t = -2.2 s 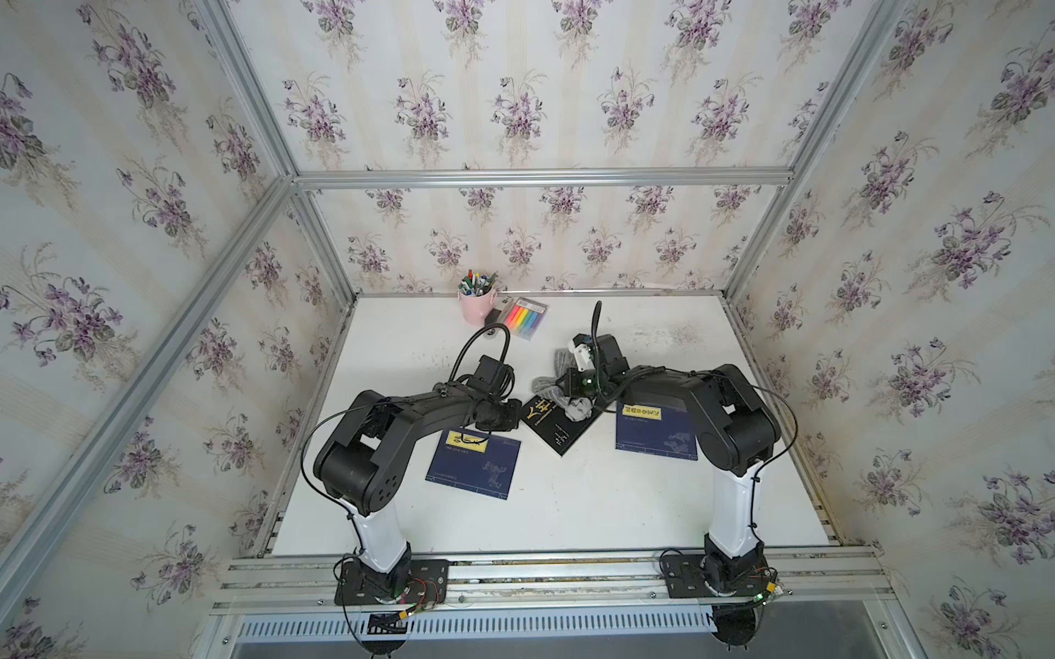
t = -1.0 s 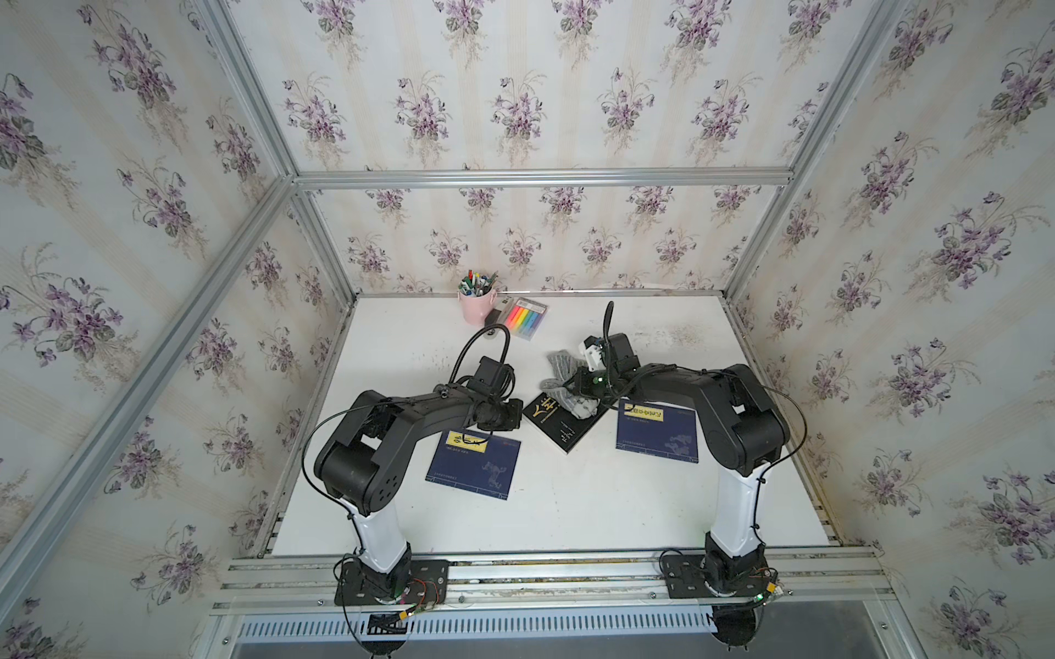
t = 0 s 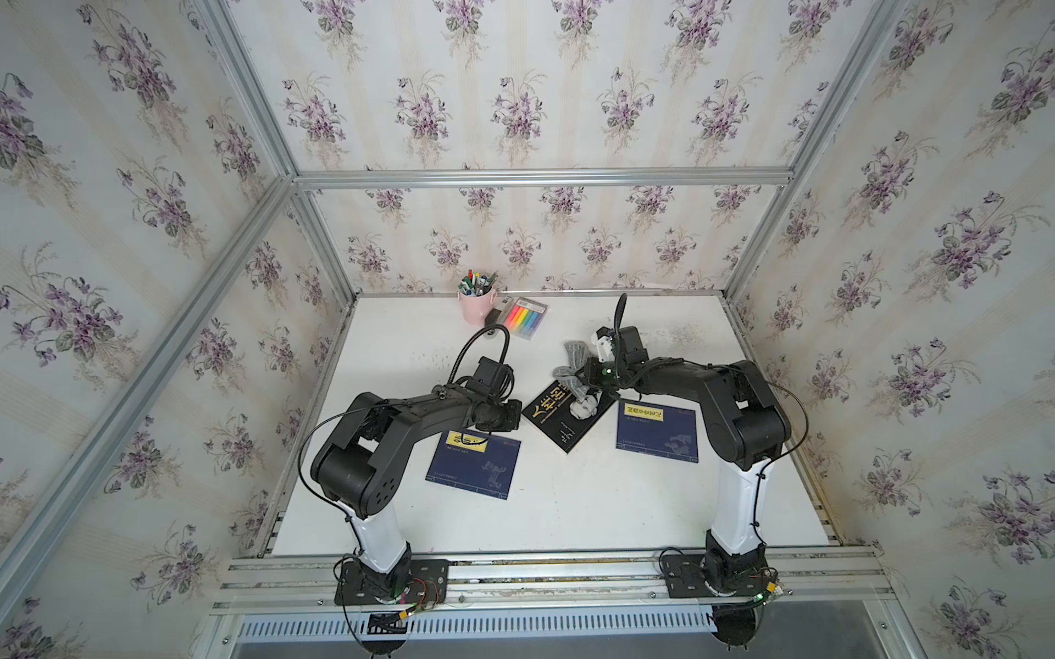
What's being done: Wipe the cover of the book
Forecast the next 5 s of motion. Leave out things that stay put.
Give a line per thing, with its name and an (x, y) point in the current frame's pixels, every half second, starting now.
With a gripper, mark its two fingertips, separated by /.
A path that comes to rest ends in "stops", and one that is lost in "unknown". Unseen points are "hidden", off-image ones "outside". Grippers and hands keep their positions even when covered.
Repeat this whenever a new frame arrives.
grey striped cloth: (572, 369) (549, 387) (551, 385) (562, 376) (569, 366) (570, 362) (564, 386) (546, 405) (570, 394) (588, 391) (565, 408)
robot's right gripper: (576, 378)/(577, 378) (551, 399)/(552, 399) (551, 399)/(552, 399) (563, 390)/(564, 390) (575, 374)/(576, 374) (574, 370)/(575, 371) (561, 392)/(562, 393) (547, 423)/(548, 423) (574, 411)/(575, 411) (598, 401)/(600, 401) (562, 428)/(563, 428)

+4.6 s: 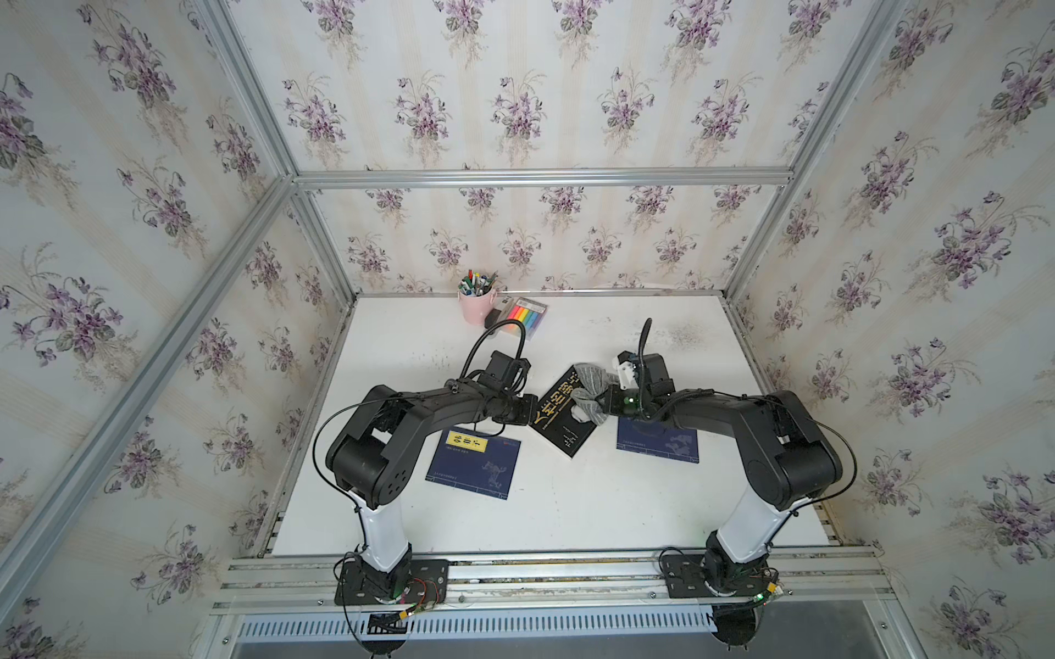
grey striped cloth: (592, 390) (559, 412) (599, 383) (638, 369) (640, 373) (643, 376) stops
robot's left gripper: (536, 416)/(536, 416) (536, 416)/(536, 416) (530, 417)/(531, 417) (525, 408)/(526, 408) (521, 409)/(523, 409) (498, 401)/(522, 406) (439, 393)/(478, 393) (391, 401)/(432, 393) (378, 404)/(420, 394) (401, 387)/(440, 385) (404, 379)/(442, 378)
robot's right gripper: (596, 404)/(597, 404) (563, 429)/(564, 429) (614, 365)/(615, 365) (644, 372)/(645, 372) (642, 372)/(656, 377) (640, 371)/(676, 382) (656, 347)/(694, 360) (675, 368)/(716, 379) stops

